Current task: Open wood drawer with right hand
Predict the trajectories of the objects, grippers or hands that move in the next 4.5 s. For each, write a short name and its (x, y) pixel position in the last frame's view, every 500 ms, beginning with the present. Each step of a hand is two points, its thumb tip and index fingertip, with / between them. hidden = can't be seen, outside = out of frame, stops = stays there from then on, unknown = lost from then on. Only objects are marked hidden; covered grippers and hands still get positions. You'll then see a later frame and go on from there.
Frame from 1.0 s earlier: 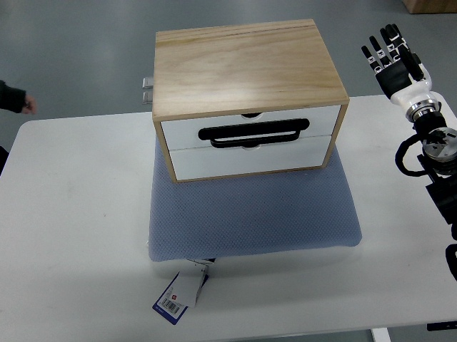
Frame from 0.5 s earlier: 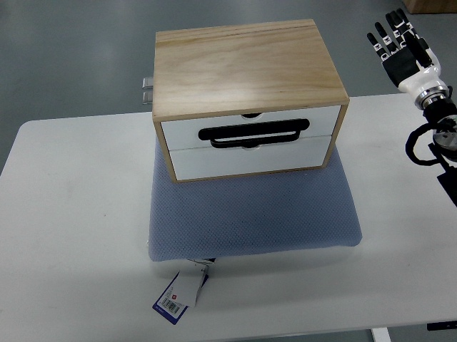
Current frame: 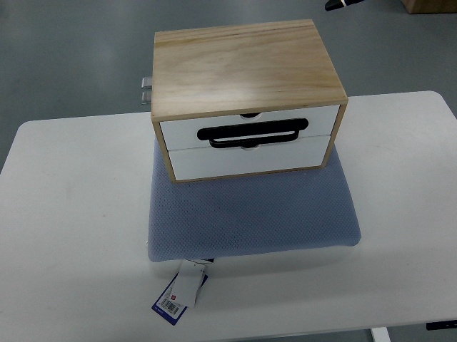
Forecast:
white-front wooden drawer with black handle: (251, 124) (251, 124) (251, 124) (251, 124) (251, 127) (253, 142) (254, 154) (258, 162) stops
right black and white robot hand: (326, 8)/(314, 0) (296, 118)/(250, 69) (259, 166)/(219, 119) (270, 174)/(238, 129) (279, 184)/(247, 146) (292, 212)/(249, 177) (300, 236)/(248, 199) (299, 196)/(244, 155) (305, 48)/(261, 1) (410, 19)/(394, 0)

